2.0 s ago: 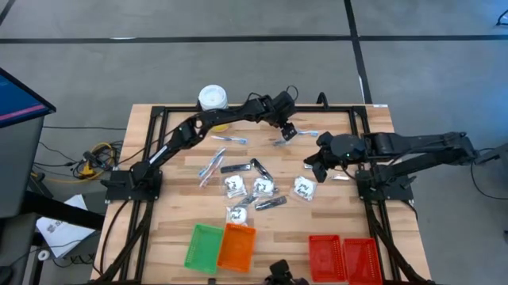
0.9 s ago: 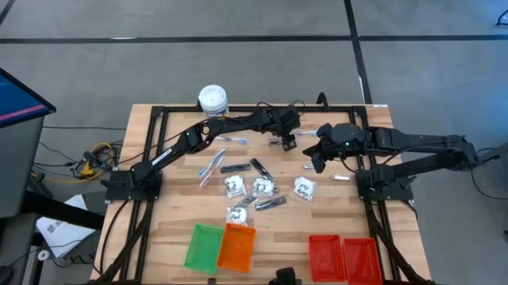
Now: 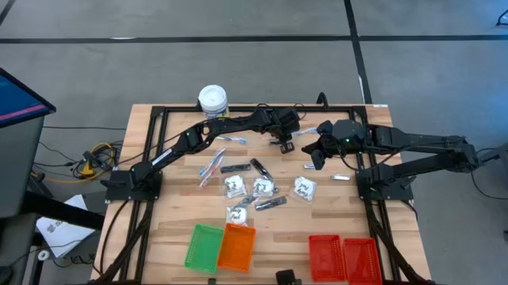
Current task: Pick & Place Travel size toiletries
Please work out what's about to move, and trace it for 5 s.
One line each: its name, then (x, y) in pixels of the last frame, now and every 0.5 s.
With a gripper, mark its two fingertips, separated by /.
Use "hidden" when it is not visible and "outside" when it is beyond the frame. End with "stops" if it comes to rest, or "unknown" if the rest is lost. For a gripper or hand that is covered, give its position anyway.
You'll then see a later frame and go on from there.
wrapped blue toothbrush: (298, 133) (299, 129) (295, 132) (295, 133) (295, 134) (296, 141) (295, 146) (292, 149) (288, 152) (294, 146) (293, 139)
wrapped silver nail clipper: (278, 142) (277, 142) (277, 142) (277, 142) (277, 142) (277, 147) (276, 155) (275, 158) (273, 159) (271, 162) (270, 165)
robot's left gripper: (289, 136)/(289, 137) (294, 124)/(294, 124) (296, 118)/(296, 118) (288, 121)/(294, 125) (289, 130)/(297, 135) (286, 138)/(292, 143) (294, 145)/(300, 151) (287, 143)/(293, 150) (283, 155)/(287, 163) (283, 159)/(283, 159) (290, 142)/(290, 143)

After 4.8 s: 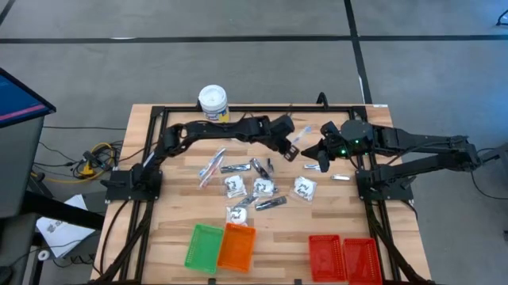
wrapped blue toothbrush: (296, 140) (289, 139) (259, 196) (221, 230) (206, 246) (204, 249) stops
robot's left gripper: (288, 148)/(289, 148) (280, 151)/(280, 152) (253, 205)/(254, 205) (211, 245)/(212, 245) (193, 266)/(194, 266) (192, 265)/(192, 265) (193, 263)/(196, 265) (191, 263)/(196, 266) (210, 235)/(212, 237) (237, 204)/(239, 206) (249, 173)/(251, 174)
robot's right gripper: (301, 153)/(301, 153) (299, 151)/(299, 151) (296, 155)/(296, 155) (297, 163)/(297, 163) (298, 168)/(298, 168) (298, 168)/(298, 168) (298, 168)/(298, 168) (298, 168)/(298, 168) (298, 168)/(298, 168) (299, 169)/(299, 169) (306, 163)/(306, 163)

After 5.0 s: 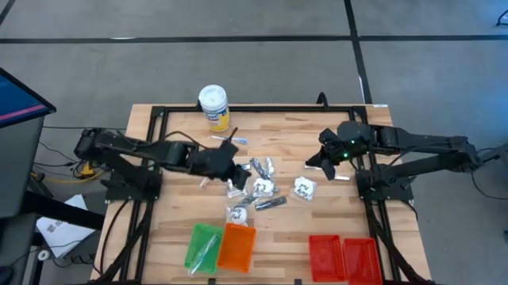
bag of white floss picks: (234, 186) (234, 186) (234, 186) (234, 186) (235, 186) (237, 186) (242, 185) (244, 186) (246, 188) (240, 198) (235, 212)
robot's left gripper: (249, 173)/(251, 174) (227, 179)/(229, 180) (223, 185)/(227, 185) (217, 185)/(227, 184) (216, 185)/(225, 184) (223, 183)/(230, 181) (230, 180)/(233, 180) (233, 179)/(233, 179) (239, 177)/(239, 177) (234, 178)/(234, 178) (232, 204)/(232, 204)

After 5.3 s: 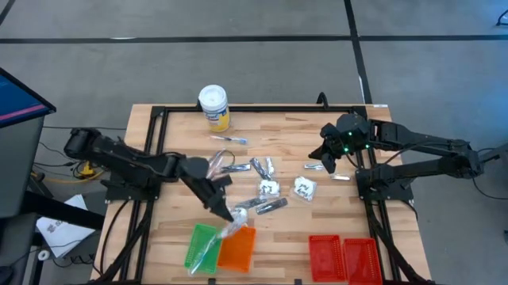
bag of white floss picks: (232, 228) (237, 244) (242, 241) (237, 241) (233, 241) (227, 241) stops
robot's left gripper: (232, 223)/(232, 223) (240, 241)/(240, 241) (243, 237)/(243, 237) (239, 236)/(239, 236) (233, 236)/(233, 236) (228, 234)/(228, 234) (229, 228)/(229, 228) (227, 230)/(227, 230) (223, 231)/(229, 232) (230, 208)/(235, 208) (237, 172)/(240, 173)

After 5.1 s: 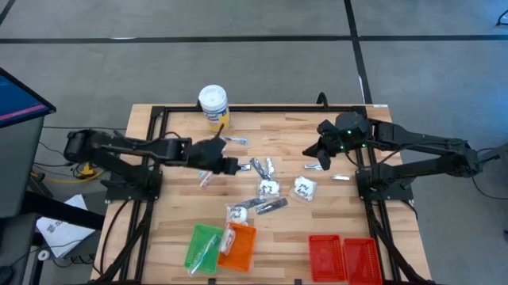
robot's left gripper: (237, 166)/(240, 167) (245, 158)/(248, 159) (250, 155)/(251, 156) (251, 156)/(251, 156) stops
robot's right gripper: (303, 153)/(303, 153) (278, 156)/(278, 156) (264, 152)/(264, 152) (265, 150)/(265, 150) (267, 157)/(267, 157) (271, 161)/(271, 161) (267, 167)/(267, 167) (267, 167)/(267, 167) (265, 177)/(265, 177) (267, 173)/(267, 173) (271, 167)/(271, 167)

